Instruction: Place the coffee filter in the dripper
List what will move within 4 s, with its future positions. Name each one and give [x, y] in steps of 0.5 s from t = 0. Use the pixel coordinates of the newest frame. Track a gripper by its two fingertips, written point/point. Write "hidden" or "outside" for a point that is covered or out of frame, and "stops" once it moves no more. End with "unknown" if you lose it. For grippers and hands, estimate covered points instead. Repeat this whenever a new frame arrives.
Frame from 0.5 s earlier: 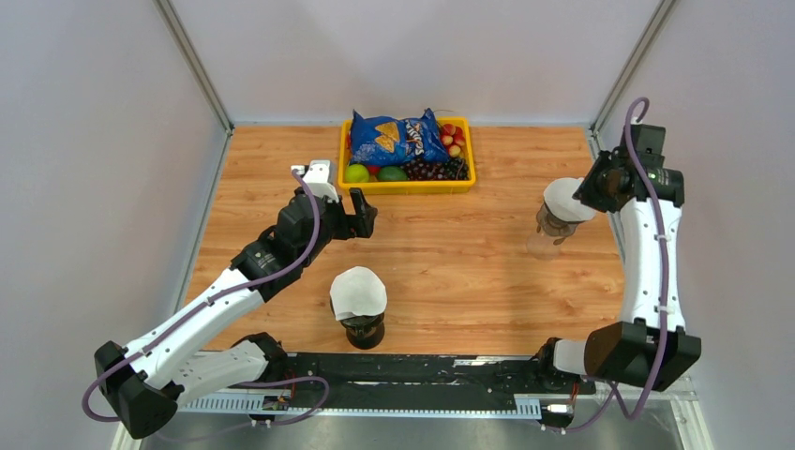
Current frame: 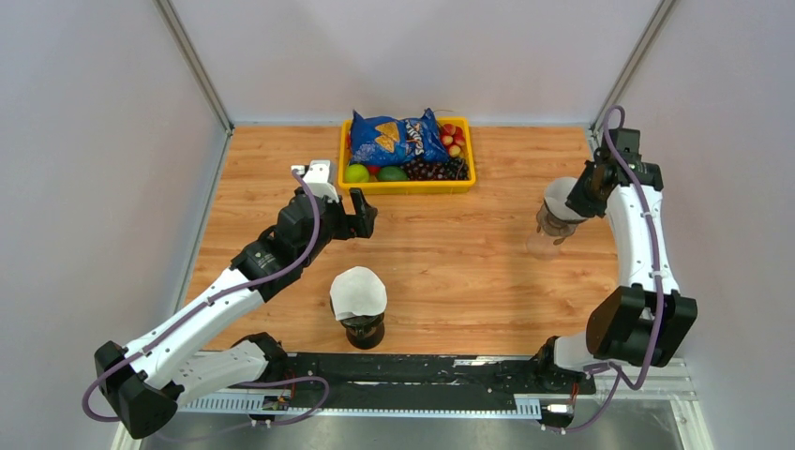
robot's left gripper: [340, 207]/[375, 209] [340, 207]/[375, 209] [340, 207]/[375, 209] [340, 208]/[376, 209] [340, 208]/[376, 209] [340, 208]/[376, 209] [338, 208]/[373, 209] [313, 209]/[351, 206] [271, 237]/[308, 223]
robot's right gripper: [570, 208]/[574, 210] [561, 213]/[565, 215] [557, 215]/[561, 217] [558, 214]/[563, 216] [557, 210]/[567, 215] [559, 205]/[570, 210] [566, 177]/[588, 188] [546, 182]/[582, 194] [520, 219]/[551, 221]

